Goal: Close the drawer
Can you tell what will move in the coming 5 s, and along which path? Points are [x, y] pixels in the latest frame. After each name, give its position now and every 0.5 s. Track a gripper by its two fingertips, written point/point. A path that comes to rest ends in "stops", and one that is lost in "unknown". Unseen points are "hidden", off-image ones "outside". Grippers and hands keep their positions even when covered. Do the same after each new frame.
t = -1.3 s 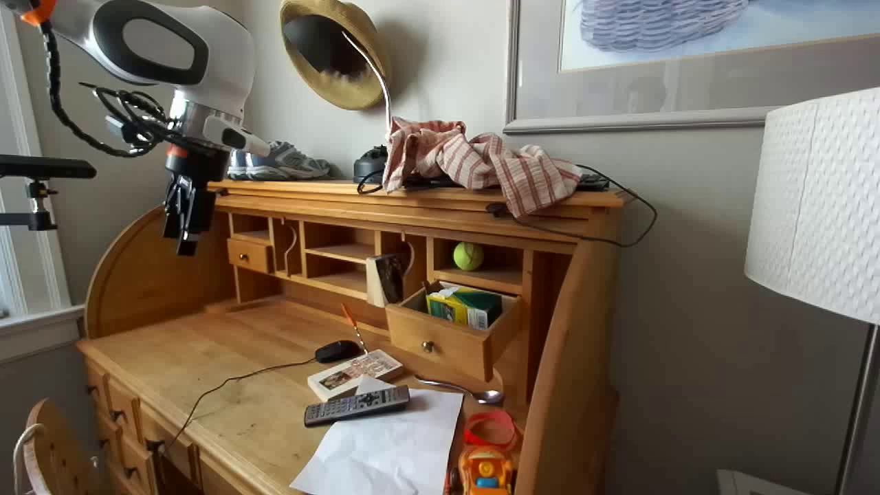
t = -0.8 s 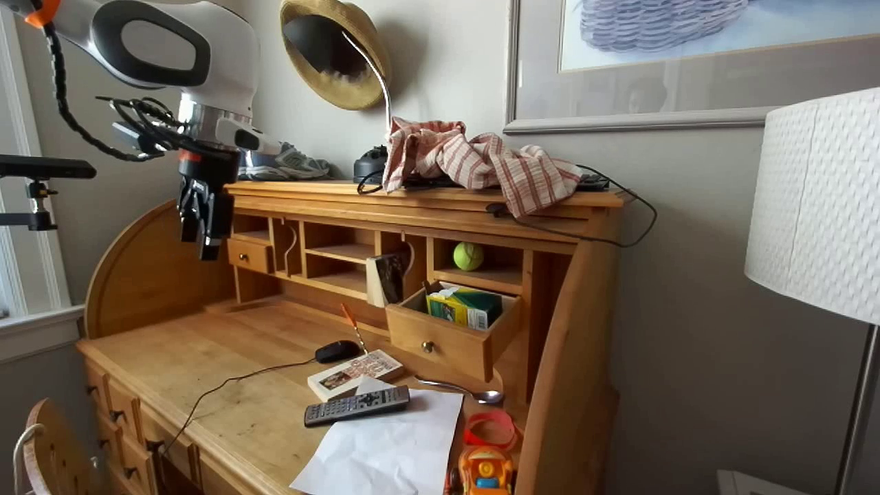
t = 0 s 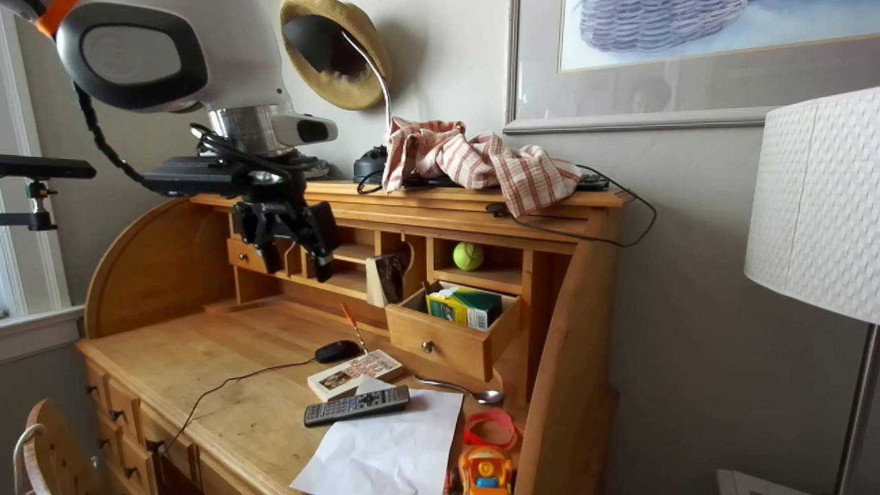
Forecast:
gripper: [324, 279]/[277, 272] [330, 280]/[283, 274] [371, 337]/[328, 321] [421, 364]/[380, 348] [422, 363]/[382, 346] [433, 366]/[397, 353] [433, 359]/[420, 356] [444, 362]/[411, 355] [435, 355]/[421, 352] [435, 354]/[423, 351] [438, 333]/[427, 330]

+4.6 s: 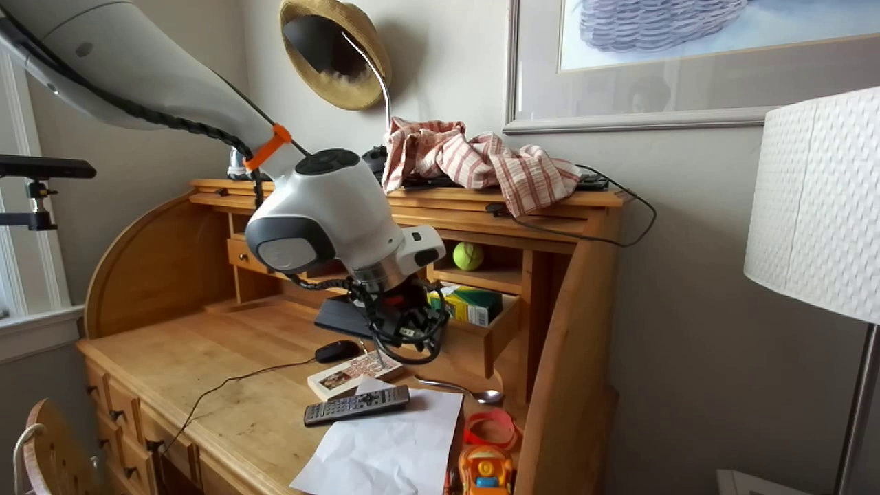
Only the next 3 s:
gripper: [435, 351]/[424, 349] [438, 334]/[427, 331] [447, 329]/[437, 326] [459, 329]/[449, 326] [468, 331]/[448, 325] [479, 338]/[437, 325] [398, 379]/[355, 356]

